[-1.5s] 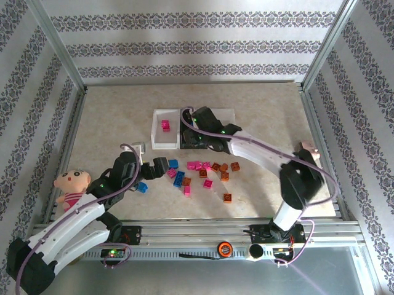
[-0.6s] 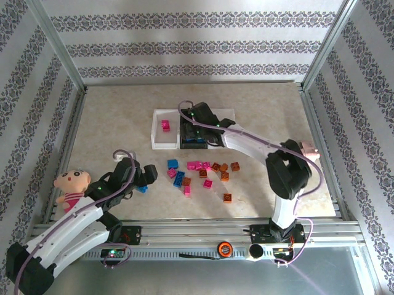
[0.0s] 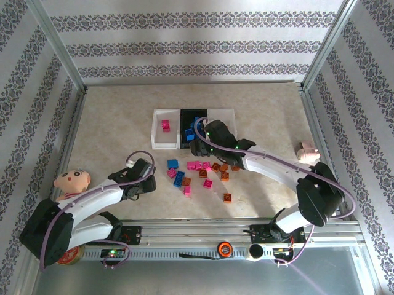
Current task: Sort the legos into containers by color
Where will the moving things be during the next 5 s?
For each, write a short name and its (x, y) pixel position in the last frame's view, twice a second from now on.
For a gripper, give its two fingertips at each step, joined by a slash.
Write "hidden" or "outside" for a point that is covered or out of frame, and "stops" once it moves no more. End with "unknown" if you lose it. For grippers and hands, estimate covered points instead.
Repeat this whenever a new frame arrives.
robot's left gripper: (138, 186)/(151, 183) (140, 186)/(150, 184) (174, 152)/(184, 151) (192, 120)/(201, 120) (186, 116)/(203, 115) (174, 120)/(194, 119) (157, 157)/(176, 155) (151, 169)/(169, 167) stops
robot's right gripper: (194, 145)/(207, 142) (203, 144)/(217, 143) (211, 145)/(224, 144) (220, 147)/(234, 147) (223, 147)/(236, 147) (218, 155)/(232, 154) (217, 181)/(231, 179) (220, 195)/(233, 194) (224, 195)/(230, 194) (221, 141)/(227, 141) (215, 129)/(225, 129)

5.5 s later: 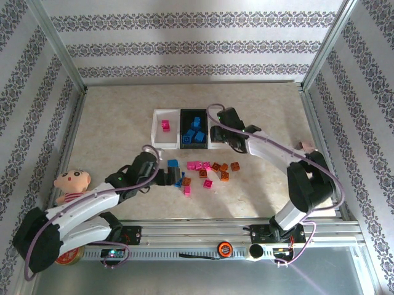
pink lego brick: (187, 191) hidden hidden hidden hidden hidden hidden (168, 137) stops
robot's left gripper: (162, 171)/(179, 172) (180, 187)/(193, 192) (184, 189)/(190, 192) (179, 166)/(183, 167) (166, 131)/(170, 131) (160, 123)/(175, 120) (149, 144)/(167, 141) (145, 157)/(162, 153) (145, 160)/(162, 156) (143, 162)/(160, 158) (141, 164)/(158, 160)
robot's right gripper: (215, 133)/(228, 133) (220, 144)/(234, 144) (224, 145)/(238, 146) (226, 148)/(240, 149) (228, 152)/(242, 153) (218, 165)/(232, 164) (206, 184)/(221, 181) (202, 183)/(216, 179) (201, 188)/(212, 184) (202, 183)/(209, 181) (167, 140)/(174, 138)

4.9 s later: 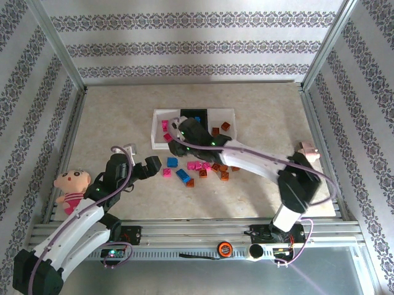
pink lego brick: (167, 173) (167, 173) (167, 173) (167, 173) hidden hidden hidden hidden hidden (170, 132) (170, 132)
robot's left gripper: (141, 164)/(159, 160) (140, 168)/(157, 164) (142, 170)/(159, 166) (161, 175)/(175, 177) (163, 170)/(174, 172) (163, 172)/(170, 173) (157, 140)/(163, 140) (161, 131)/(173, 129) (156, 130)/(174, 127) (145, 153)/(162, 150) (139, 161)/(157, 157)
robot's right gripper: (172, 145)/(179, 143) (157, 126)/(169, 123) (167, 128)/(181, 125) (190, 149)/(204, 146) (197, 149)/(211, 146) (199, 147)/(214, 145) (202, 151)/(217, 149) (207, 155)/(222, 153) (206, 166)/(221, 164) (183, 178)/(196, 173) (178, 182)/(190, 175)

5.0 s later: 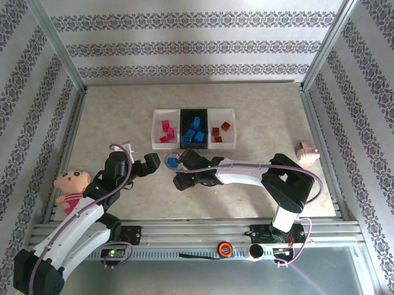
long blue lego brick: (183, 176) (183, 176) (188, 158) (194, 125) hidden (199, 118) (199, 118) (199, 118) (199, 118) hidden hidden
robot's left gripper: (139, 161)/(157, 157) (138, 161)/(156, 156) (138, 162)/(156, 157) (139, 163)/(156, 158) (140, 164)/(157, 159) (148, 167)/(165, 164) (181, 177)/(195, 182) (185, 179)/(195, 183) (184, 179)/(190, 182) (209, 138)/(215, 140) (218, 122)/(229, 124)
robot's right gripper: (178, 182)/(190, 175) (182, 180)/(187, 177) (189, 162)/(194, 159) (192, 131)/(197, 130) (190, 127)/(196, 126) (190, 127)/(205, 126) (210, 147)/(226, 147) (216, 148)/(232, 148) (218, 150)/(234, 150) (227, 156)/(243, 157) (229, 159)/(244, 161)

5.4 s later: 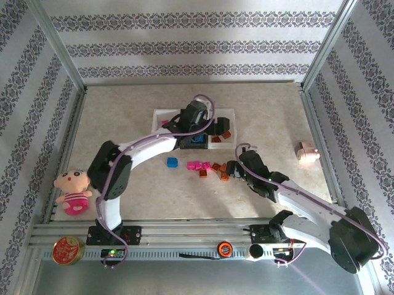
robot's left gripper: (211, 122)/(227, 123) (184, 145)/(202, 147) (173, 151)/(191, 153) (163, 159)/(181, 161) (159, 166)/(178, 167) (157, 169)/(176, 170) stops
robot's right gripper: (230, 165)/(244, 167) (231, 167)/(244, 168) (230, 164)/(239, 165) (229, 156)/(235, 156) (224, 127)/(229, 127) (220, 119)/(233, 121) (217, 148)/(232, 148) (217, 177)/(231, 175) (223, 178)/(230, 177) (222, 166)/(227, 165) (217, 129)/(222, 129)

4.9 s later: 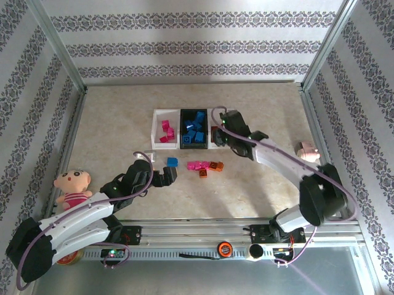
small blue lego brick: (172, 162) (172, 162) (172, 162) hidden hidden hidden hidden (187, 124) stops
robot's left gripper: (155, 170)/(174, 170) (154, 169)/(173, 170) (160, 163)/(178, 165) (162, 161)/(177, 163) (165, 162)/(174, 163) (183, 124)/(192, 125) (187, 116)/(201, 116) (177, 122)/(196, 122) (169, 148)/(187, 148) (167, 150)/(185, 150) (164, 155)/(182, 155)
robot's right gripper: (217, 135)/(222, 134) (212, 124)/(225, 125) (212, 131)/(227, 132) (217, 144)/(232, 144) (219, 145)/(234, 145) (222, 152)/(236, 153) (220, 157)/(235, 158) (216, 164)/(231, 165) (217, 168)/(229, 169) (222, 168)/(233, 169) (224, 160)/(228, 160)

